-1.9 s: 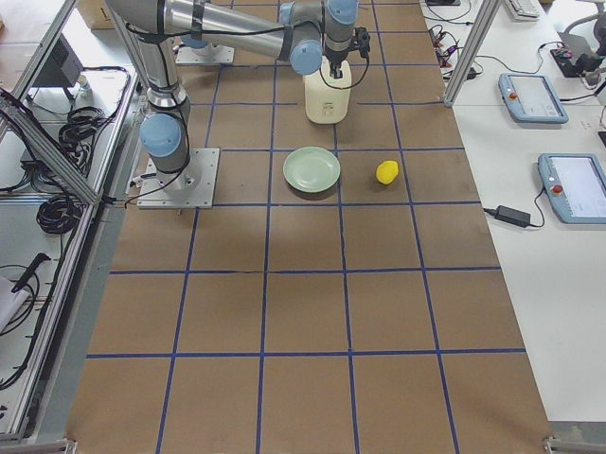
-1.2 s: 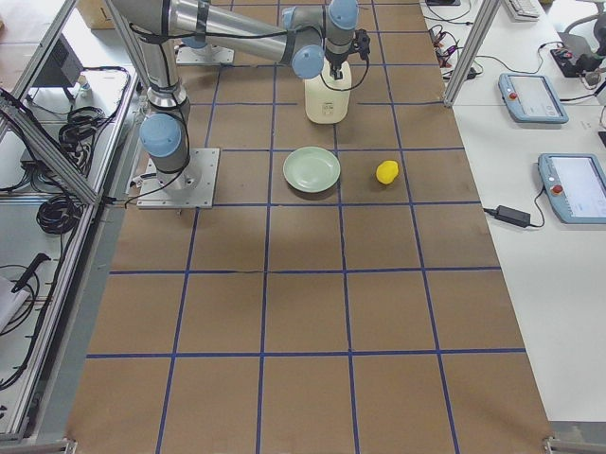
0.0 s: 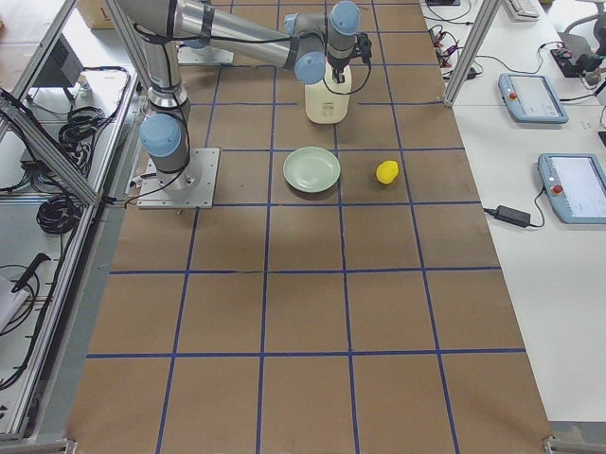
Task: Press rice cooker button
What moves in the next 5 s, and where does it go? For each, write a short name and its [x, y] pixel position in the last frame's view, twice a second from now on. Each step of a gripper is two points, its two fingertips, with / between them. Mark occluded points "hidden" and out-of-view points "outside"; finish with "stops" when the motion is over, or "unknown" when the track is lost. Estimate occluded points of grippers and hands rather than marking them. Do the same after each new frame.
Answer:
cream rice cooker: [328, 90] [328, 90] [328, 90] [328, 90] [328, 89] [328, 88] [328, 82] [328, 75] stops
robot gripper: [338, 83]/[342, 82] [338, 84]/[342, 83] [338, 84]/[342, 83] [338, 85]/[342, 84] [336, 82]/[340, 81] [335, 79]/[339, 78] [340, 78]/[343, 76] [345, 77]/[347, 74] [341, 77]/[342, 74] [335, 78]/[337, 75] [330, 78]/[332, 76]

